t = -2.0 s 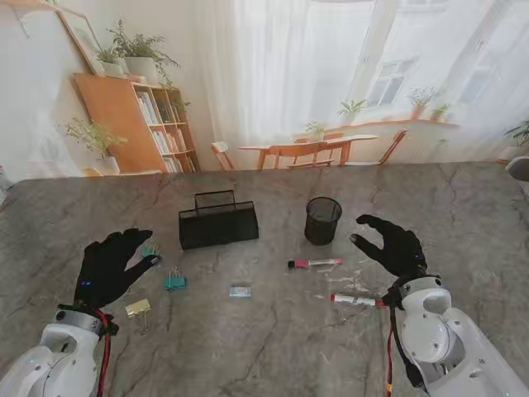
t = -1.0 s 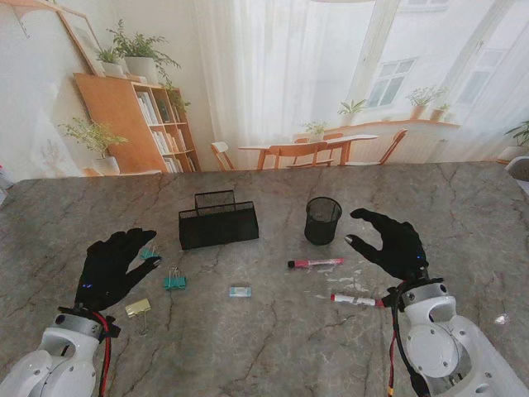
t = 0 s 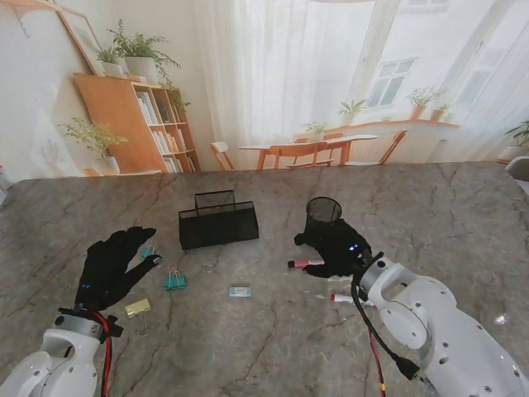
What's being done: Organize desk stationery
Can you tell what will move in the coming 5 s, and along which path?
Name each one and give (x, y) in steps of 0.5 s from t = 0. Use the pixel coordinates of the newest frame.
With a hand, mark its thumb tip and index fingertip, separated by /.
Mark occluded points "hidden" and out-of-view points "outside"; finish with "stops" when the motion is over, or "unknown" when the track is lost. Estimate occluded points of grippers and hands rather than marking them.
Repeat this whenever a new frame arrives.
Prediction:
pink marker with black cap: (315, 263) (315, 263) (315, 263) (315, 263) (316, 265) (318, 268) (321, 271) (319, 268) (309, 259) (305, 233) (312, 198)
left black-gloved robot hand: (160, 259)/(155, 231) (162, 258)/(158, 231) (167, 257)/(163, 231) (168, 257)/(165, 231) (167, 258)/(164, 231) (166, 258)/(163, 232) (165, 259)/(162, 232) stops
right black-gloved robot hand: (304, 270)/(296, 241) (302, 271)/(294, 248) (302, 271)/(294, 252) (303, 270)/(294, 252) (303, 268)/(292, 254) (306, 271)/(294, 258) (310, 274)/(298, 261) (308, 271)/(297, 259) (302, 259)/(293, 248) (297, 227)/(294, 213) (305, 191)/(306, 176)

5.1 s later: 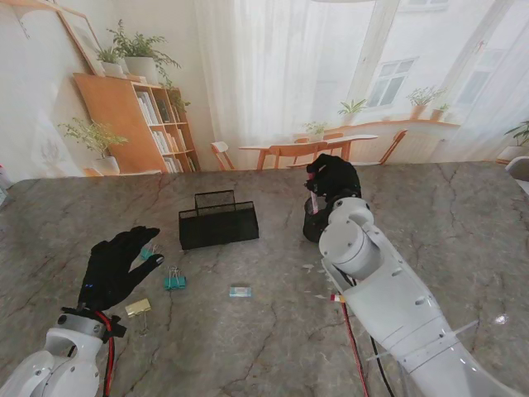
pink marker with black cap: (313, 192) (313, 189) (312, 185) (312, 200) (314, 206) (312, 214) (317, 215) (329, 216) stops
right black-gloved robot hand: (308, 184)/(308, 170) (308, 182)/(309, 168) (308, 179)/(310, 166) (306, 193)/(308, 180) (308, 196)/(306, 184) (303, 191)/(302, 182) (294, 175)/(296, 167) (298, 188)/(296, 166) (323, 243)/(314, 208) (341, 296)/(333, 261) (346, 309)/(336, 280)

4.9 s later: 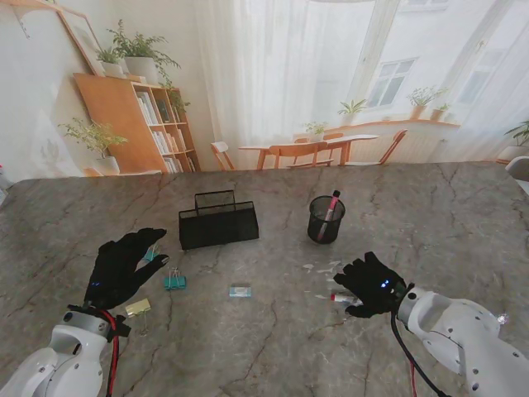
white marker with red cap: (360, 300) (360, 300) (359, 299) (357, 298) (352, 292) (346, 285) (340, 265) (332, 224) (328, 188) (323, 182) (318, 188)
right black-gloved robot hand: (346, 310)/(336, 279) (346, 306)/(335, 283) (346, 302)/(334, 285) (341, 299)/(331, 283) (336, 290)/(329, 273) (331, 280)/(328, 264) (327, 258)/(327, 242) (323, 215)/(327, 200) (320, 178)/(326, 165) (315, 174)/(321, 161) (312, 180)/(316, 166)

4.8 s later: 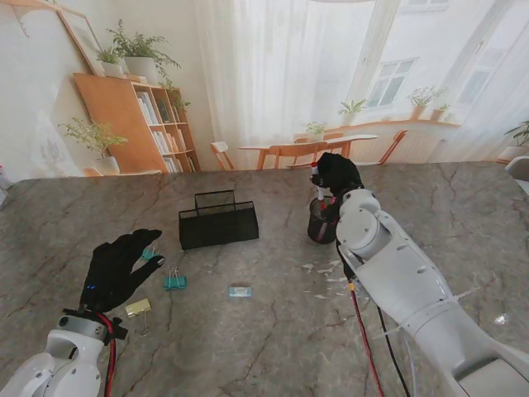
white marker with red cap: (319, 187) (315, 191) (316, 190) (319, 204) (321, 214) stops
left black-gloved robot hand: (164, 260)/(161, 232) (164, 260)/(161, 232) (163, 259)/(161, 232) (163, 259)/(161, 232) (163, 259)/(161, 232) (164, 259)/(162, 232) (166, 259)/(164, 232) (189, 269)/(190, 240) (219, 290)/(226, 261) (235, 302)/(244, 273) (238, 301)/(247, 275)
right black-gloved robot hand: (312, 179)/(318, 165) (310, 183)/(311, 168) (312, 184)/(307, 172) (313, 183)/(307, 174) (309, 178)/(304, 165) (302, 172)/(301, 150) (296, 197)/(291, 165) (290, 234)/(288, 206) (291, 247)/(292, 223) (296, 242)/(297, 220) (299, 238)/(301, 218)

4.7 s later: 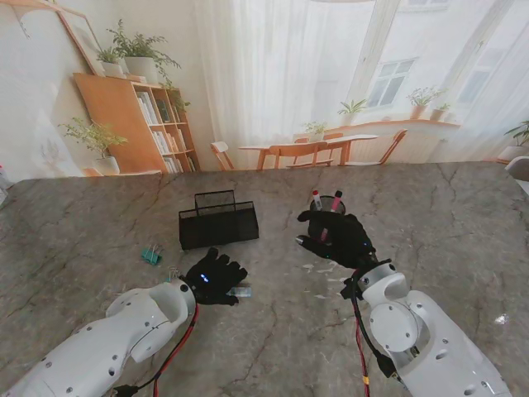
blue and white eraser: (240, 292) (241, 293) (242, 293) (243, 293) (246, 291) (246, 290) (245, 293) (243, 295) (239, 297) (234, 289) (202, 257)
left black-gloved robot hand: (237, 303)/(246, 274) (239, 301)/(249, 277) (240, 299)/(252, 279) (241, 298)/(255, 281) (242, 299)/(259, 283) (244, 301)/(261, 292) (245, 302)/(255, 299) (243, 300)/(250, 301) (237, 303)/(245, 303) (232, 294)/(240, 294) (200, 262)/(208, 260)
right black-gloved robot hand: (298, 240)/(299, 218) (300, 237)/(303, 217) (303, 234)/(306, 216) (306, 233)/(309, 216) stops

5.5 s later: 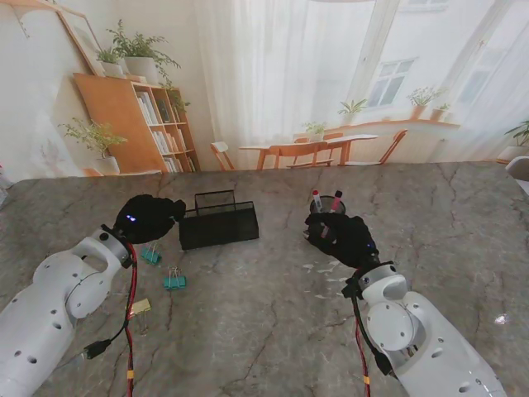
blue and white eraser: (173, 218) (174, 207) (177, 197) (181, 198) (185, 199) (187, 206) (191, 232) (192, 238) stops
left black-gloved robot hand: (171, 222)/(179, 219) (172, 213)/(179, 210) (175, 205)/(182, 201) (179, 206)/(186, 201) (184, 207)/(190, 201) (188, 209)/(193, 199) (192, 207)/(195, 192) (187, 211)/(191, 181) (172, 247)/(180, 209) (147, 297)/(165, 260) (121, 317)/(150, 290)
right black-gloved robot hand: (305, 233)/(307, 221) (303, 234)/(305, 223) (304, 234)/(306, 224) (303, 234)/(305, 225) (303, 235)/(304, 226) (303, 235)/(305, 226) (303, 235)/(305, 226) (304, 235)/(306, 226) (302, 236)/(304, 226) (300, 237)/(301, 228) (298, 239)/(300, 230)

